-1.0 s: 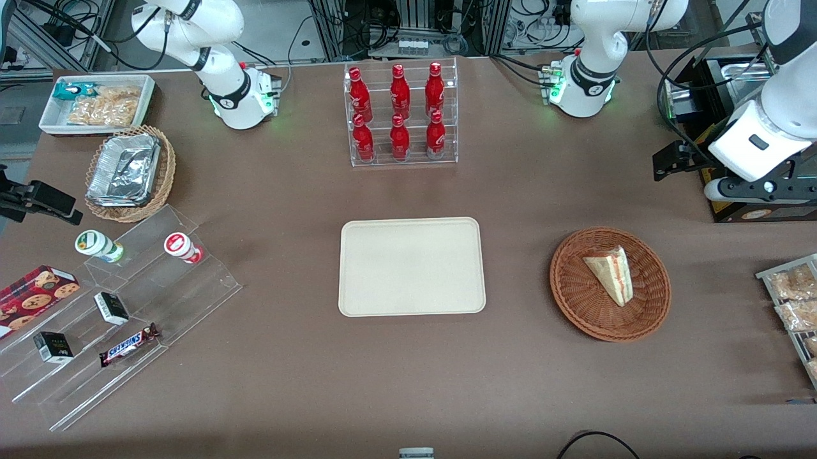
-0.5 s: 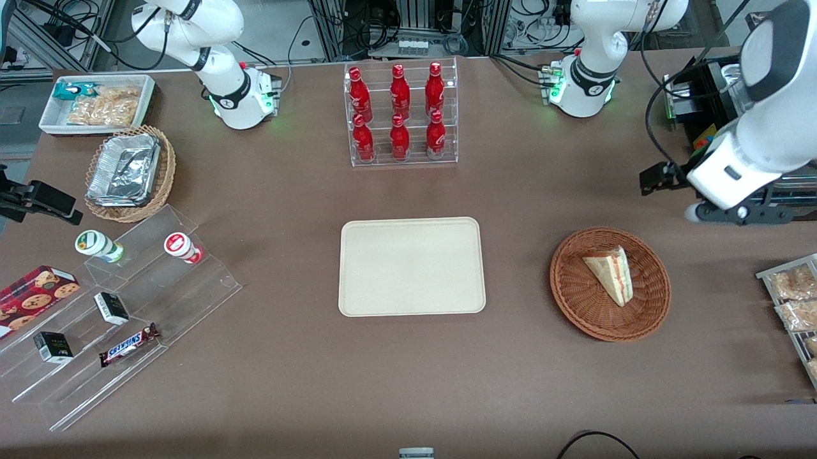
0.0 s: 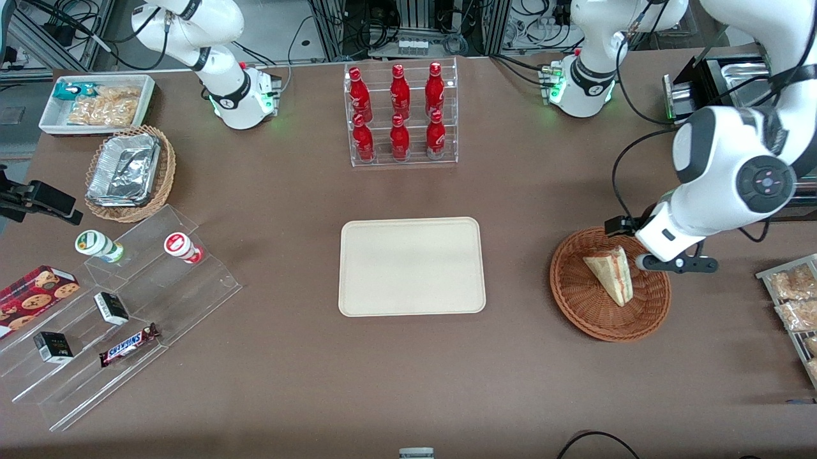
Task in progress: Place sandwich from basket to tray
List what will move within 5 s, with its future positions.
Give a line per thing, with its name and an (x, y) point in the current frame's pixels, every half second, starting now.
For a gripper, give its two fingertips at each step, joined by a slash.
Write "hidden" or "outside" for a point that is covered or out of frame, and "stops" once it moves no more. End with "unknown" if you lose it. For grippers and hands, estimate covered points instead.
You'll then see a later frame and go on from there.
wrapped triangular sandwich: (611, 273) (611, 273) (611, 273) (611, 273) (585, 271) (528, 268) (471, 265) (433, 266) (416, 269) stops
gripper: (612, 234)/(654, 235) (608, 246)/(646, 244) (607, 264)/(637, 248) (601, 271)/(626, 252) (606, 273)/(617, 266) (583, 257)/(588, 256) (488, 242)/(494, 241) (425, 240)/(431, 239) (416, 252)/(422, 251) (409, 256)/(422, 254) (397, 250)/(435, 245)

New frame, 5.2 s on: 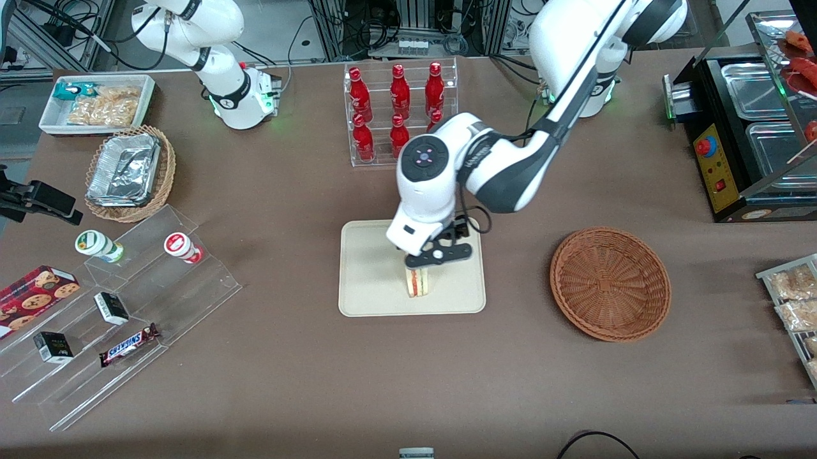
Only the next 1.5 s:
gripper: (413, 250)/(452, 243) (469, 254)/(508, 243) (527, 242)/(568, 231) (584, 197)/(630, 190)

